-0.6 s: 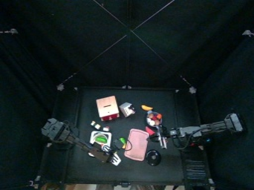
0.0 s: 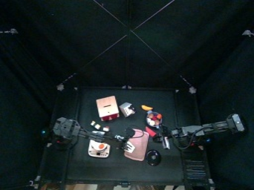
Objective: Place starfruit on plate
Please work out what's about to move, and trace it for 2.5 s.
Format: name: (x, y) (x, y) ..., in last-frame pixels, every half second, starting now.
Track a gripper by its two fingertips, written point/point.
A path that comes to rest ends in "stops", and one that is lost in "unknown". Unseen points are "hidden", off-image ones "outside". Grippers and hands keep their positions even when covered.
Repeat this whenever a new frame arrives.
left gripper: (127, 148)/(129, 142) (134, 147)/(136, 141) (133, 148)/(136, 140) (133, 146)/(135, 138) (124, 143)/(126, 135) (113, 132)/(114, 123)
right gripper: (153, 140)/(152, 138) (153, 140)/(153, 138) (153, 140)/(153, 138) (154, 140)/(153, 138) (152, 134)/(152, 132) (150, 125)/(151, 124)

